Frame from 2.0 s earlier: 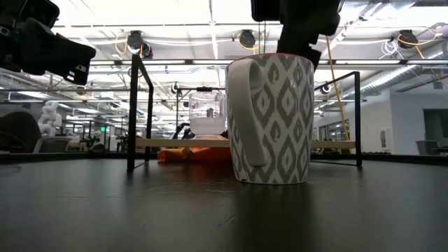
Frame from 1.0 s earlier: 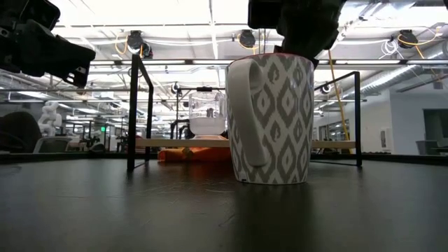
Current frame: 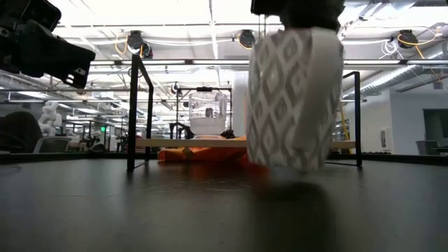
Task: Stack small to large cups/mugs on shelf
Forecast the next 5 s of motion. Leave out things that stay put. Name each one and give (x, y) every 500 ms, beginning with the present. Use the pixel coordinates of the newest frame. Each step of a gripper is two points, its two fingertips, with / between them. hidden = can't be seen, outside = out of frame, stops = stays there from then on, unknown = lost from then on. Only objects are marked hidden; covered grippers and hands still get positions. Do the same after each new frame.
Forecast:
grey and white patterned mug: (295, 99) (305, 74) (323, 57) (350, 61) (349, 93) (333, 82) (328, 90) (322, 97) (316, 104) (310, 110) (305, 113)
right gripper: (301, 70)/(304, 74) (312, 47)/(314, 51) (337, 32)/(339, 36) (366, 38)/(369, 43) (360, 70)/(362, 73) (335, 61)/(338, 65) (326, 70)/(329, 73) (318, 78)/(320, 81) (311, 86)/(313, 88) (305, 92)/(307, 94) (298, 95)/(301, 98)

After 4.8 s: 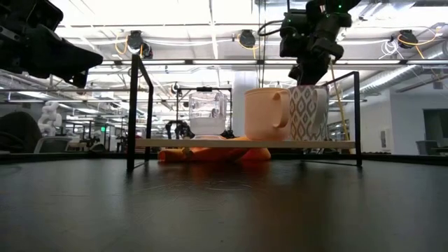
left gripper: (102, 57)/(102, 62) (102, 59)/(101, 64) (102, 61)/(101, 66) (103, 54)/(102, 59) (104, 48)/(103, 52) (105, 35)/(105, 39) (107, 17)/(107, 22) (103, 16)/(103, 21) (102, 33)/(102, 37) (109, 51)/(109, 55) (111, 66)/(111, 69)
right gripper: (301, 95)/(303, 97) (295, 96)/(298, 98) (293, 96)/(298, 98) (294, 81)/(300, 82) (296, 67)/(302, 67) (310, 54)/(315, 55) (333, 43)/(335, 46) (349, 52)/(351, 55) (355, 54)/(357, 58) (354, 52)/(356, 57) (354, 59)/(356, 63)

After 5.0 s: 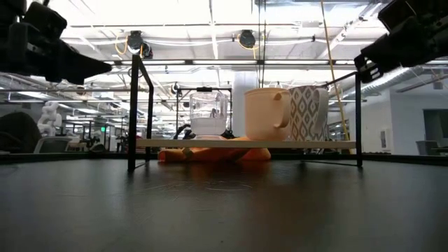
left gripper: (111, 66)/(111, 69) (110, 61)/(110, 65) (109, 56)/(109, 61) (106, 52)/(106, 56) (102, 36)/(103, 41) (96, 45)/(96, 50) (94, 43)/(94, 49) (97, 46)/(97, 52) stops
right gripper: (354, 59)/(356, 63) (368, 46)/(371, 52) (382, 35)/(385, 43) (395, 28)/(394, 38) (397, 20)/(396, 32) (400, 19)/(398, 31) (409, 17)/(402, 29) stops

